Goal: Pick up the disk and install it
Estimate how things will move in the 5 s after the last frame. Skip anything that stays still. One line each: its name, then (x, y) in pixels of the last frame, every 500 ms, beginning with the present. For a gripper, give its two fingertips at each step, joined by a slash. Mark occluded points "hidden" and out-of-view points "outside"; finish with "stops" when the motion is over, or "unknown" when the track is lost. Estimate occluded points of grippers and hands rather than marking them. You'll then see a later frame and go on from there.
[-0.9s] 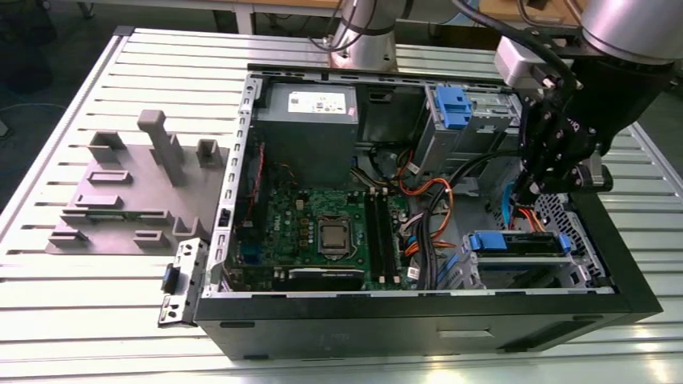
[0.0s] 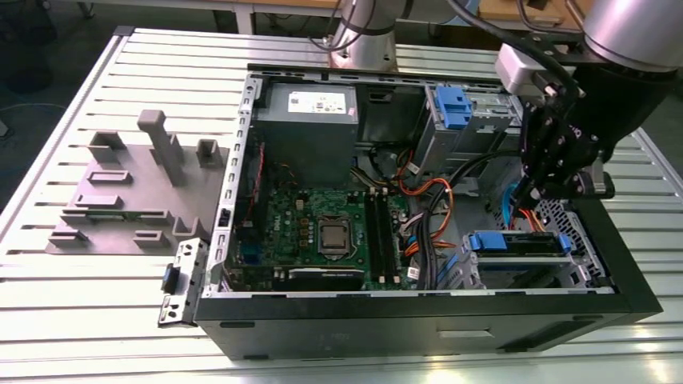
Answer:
gripper: (523, 199)/(525, 203) (522, 204)/(524, 209) (519, 204)/(521, 209) (520, 209)/(522, 213) (520, 215)/(522, 220) (521, 223)/(523, 228) (523, 226)/(525, 231) (523, 229)/(525, 234) stops

